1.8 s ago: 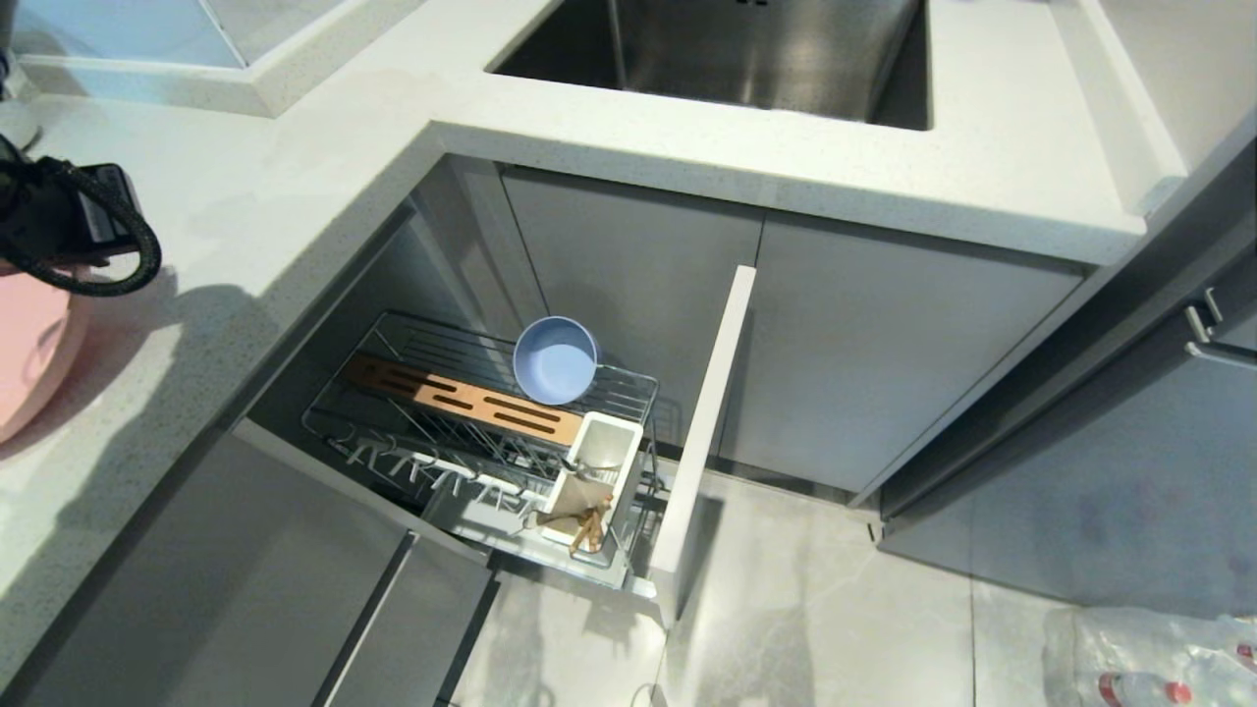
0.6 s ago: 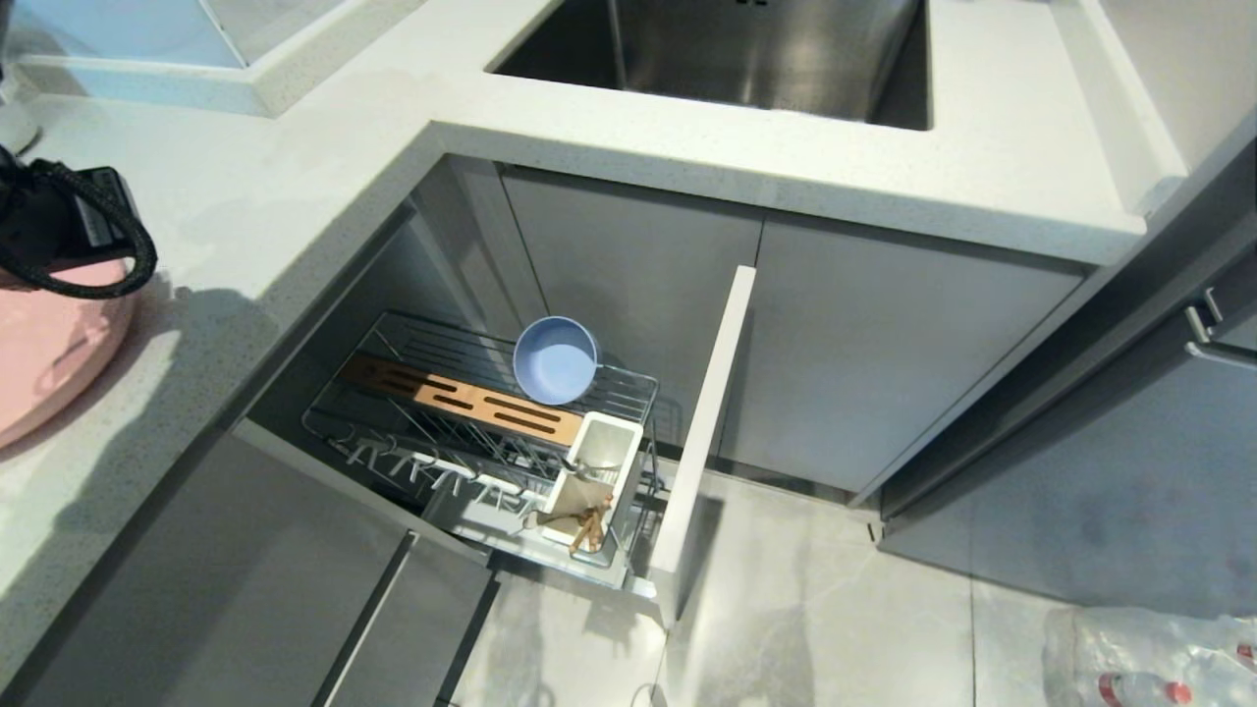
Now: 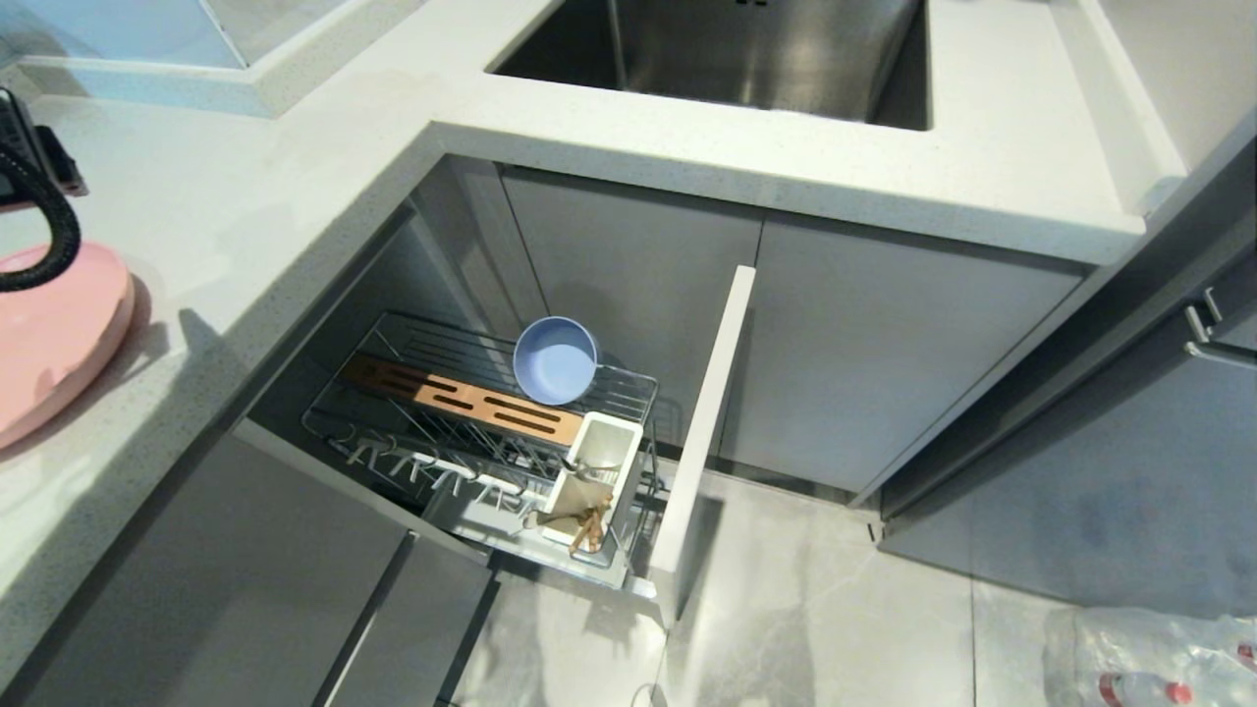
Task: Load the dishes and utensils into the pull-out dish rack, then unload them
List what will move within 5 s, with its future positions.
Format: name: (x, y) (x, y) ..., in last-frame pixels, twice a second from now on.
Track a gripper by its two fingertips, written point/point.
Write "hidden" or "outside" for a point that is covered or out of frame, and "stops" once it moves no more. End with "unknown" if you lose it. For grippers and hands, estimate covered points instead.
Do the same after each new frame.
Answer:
robot's left gripper: outside/(61, 182) outside (168, 16)/(171, 14) (439, 181)/(441, 179) (544, 265)/(546, 263) (565, 311)/(567, 310) (573, 313)/(575, 313) (572, 319)/(574, 318) (554, 333)/(598, 309) (555, 345)/(614, 314) (554, 356)/(617, 324)

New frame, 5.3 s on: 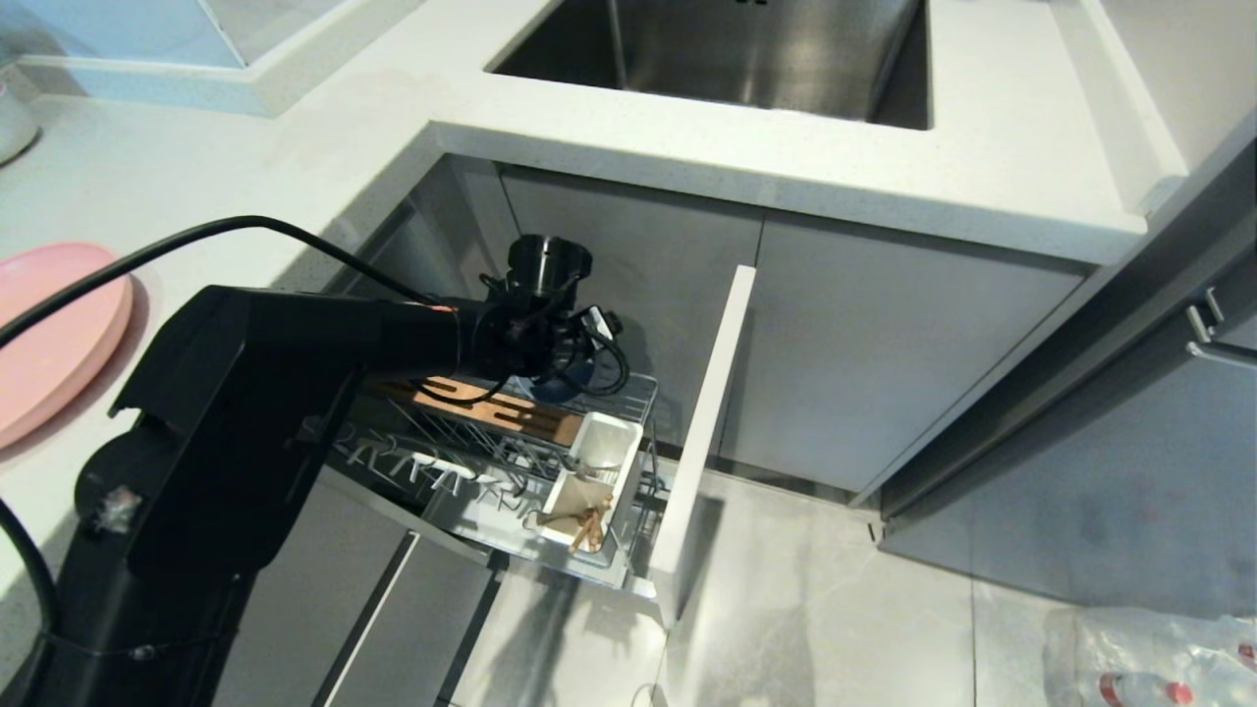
blue bowl: (556, 359) (550, 359) (526, 344) (387, 230) (249, 115) (157, 39) hidden hidden hidden (4, 364) (5, 361)
robot's left gripper: (554, 358)/(618, 326) (576, 348)/(596, 338) (589, 340)/(591, 339) (583, 284)/(585, 283) (509, 144)/(512, 142) outside outside outside outside outside/(3, 343) outside/(35, 327)

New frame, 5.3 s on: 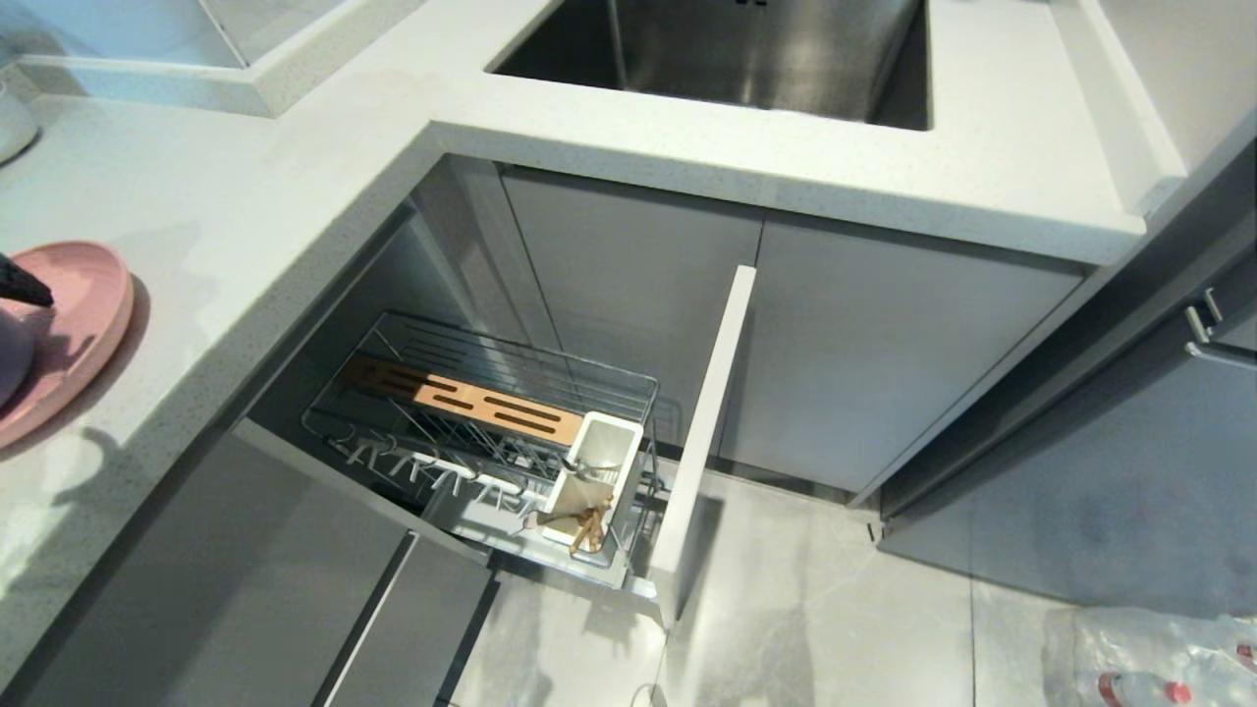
robot's left gripper: outside/(32, 302) outside outside outside (300, 125)/(302, 124) (489, 396)/(490, 395) (537, 439)/(539, 438) (567, 447)/(568, 446) (562, 444)/(578, 435) (537, 456)/(590, 424) (538, 472)/(604, 428)

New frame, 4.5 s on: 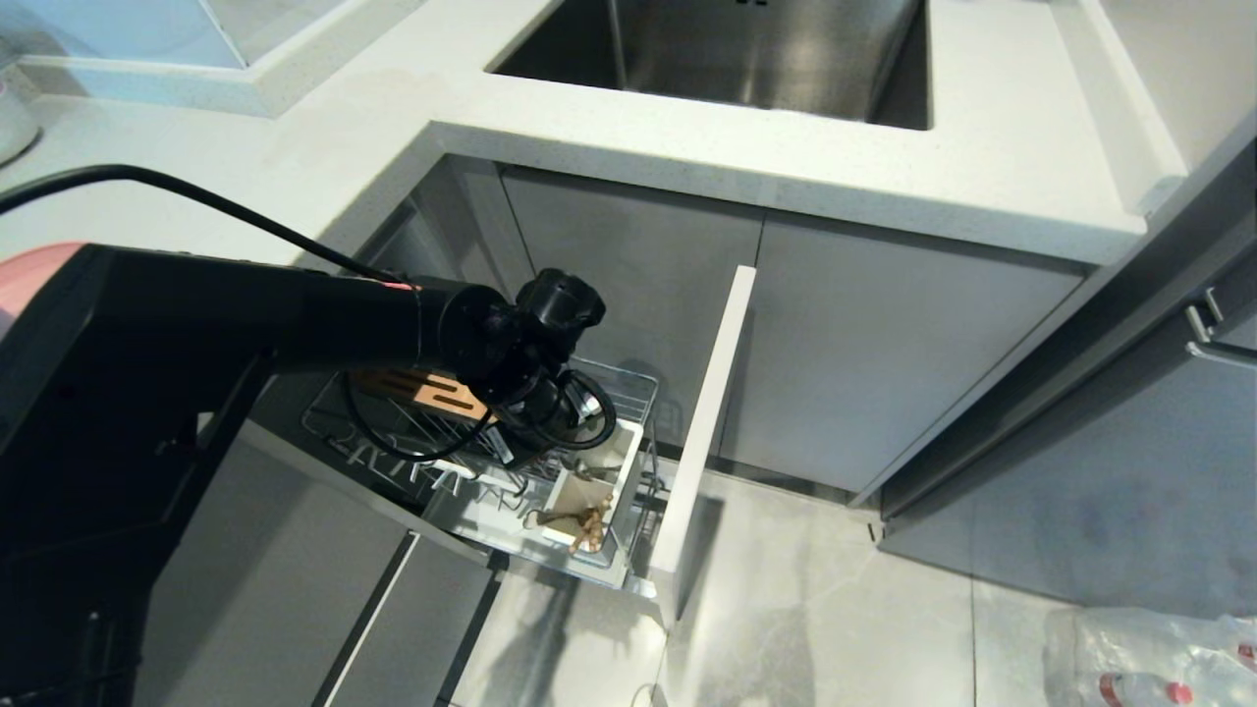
metal spoon: (587, 467) (587, 467) (587, 467) (587, 467) hidden hidden (599, 464) (597, 459) (591, 443) (582, 425) (566, 403)
robot's left gripper: (538, 455)/(591, 424) (536, 471)/(602, 428) (548, 484)/(618, 437) (550, 486)/(620, 439) (567, 477)/(604, 453) (581, 469)/(596, 459) (586, 461)/(588, 459) (583, 450)/(585, 448) (577, 431)/(579, 429) (564, 417)/(567, 415) (540, 397)/(544, 395)

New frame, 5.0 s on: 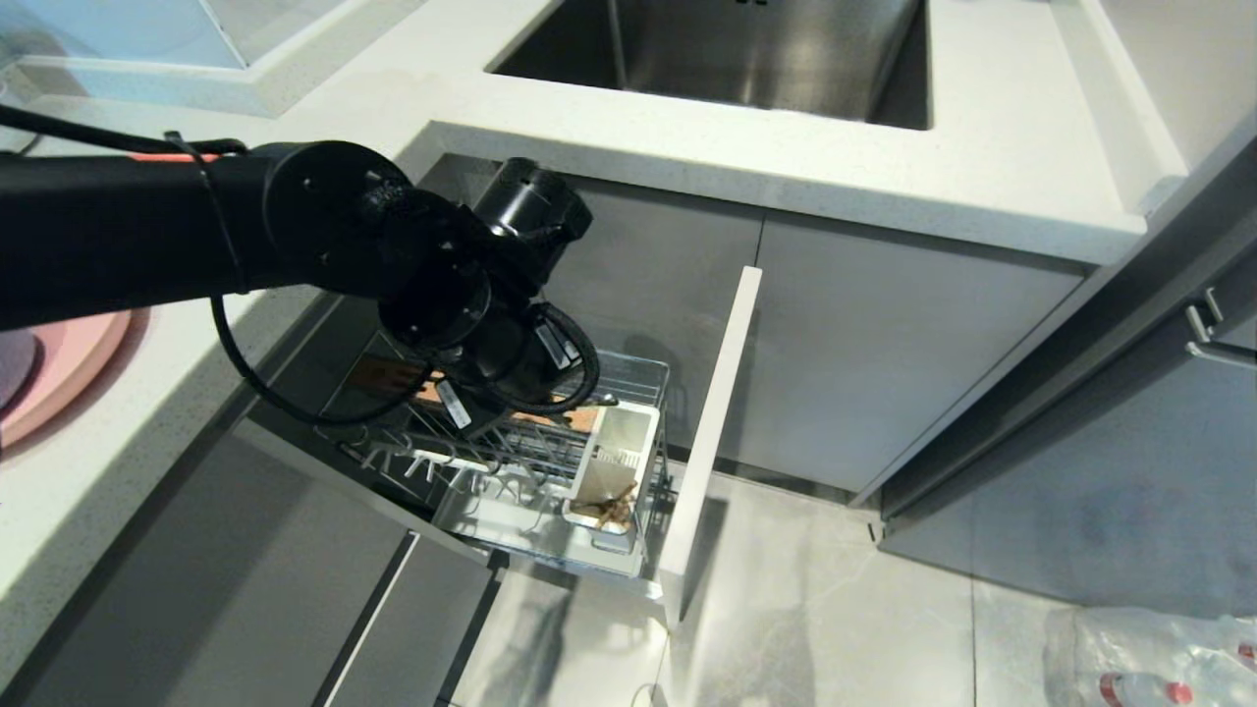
pink plate: (31, 346) (31, 346) (31, 346) (31, 346) (31, 346) (31, 346) (31, 346) (31, 346) (31, 346) (28, 349) (19, 375)
metal spoon: (566, 403) (539, 362) (485, 306) (331, 211) (138, 162) (8, 143) hidden (4, 212) (7, 237) (9, 259) (12, 286)
robot's left gripper: (540, 397)/(544, 395) (500, 351)/(503, 349) (418, 291)/(422, 288) (240, 185)/(245, 181) outside outside outside outside outside outside outside

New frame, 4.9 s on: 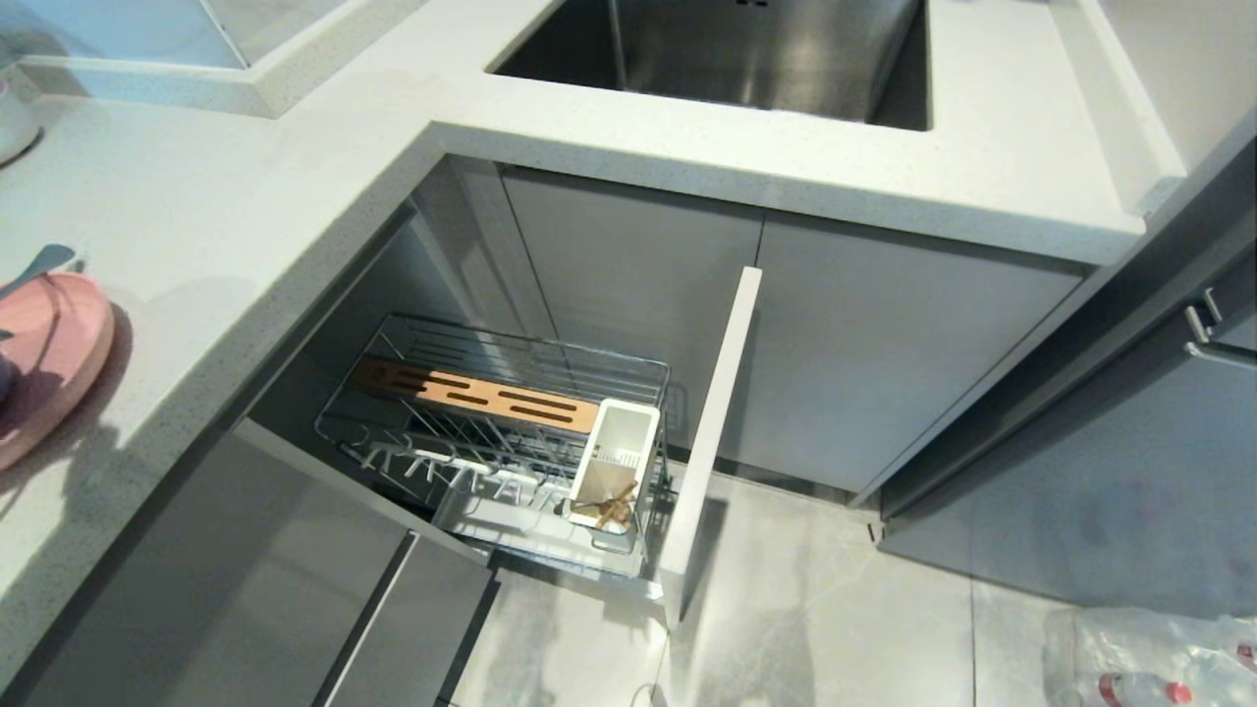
metal spoon: (12, 285) (12, 293) (12, 293) (48, 309) (42, 332) (39, 342) (39, 342) (39, 342) (39, 342) hidden (39, 342)
robot's left gripper: outside outside outside outside outside outside (254, 196)/(256, 195) (455, 396)/(458, 395) (538, 464)/(540, 464) (557, 506)/(565, 504) (534, 527)/(600, 509)

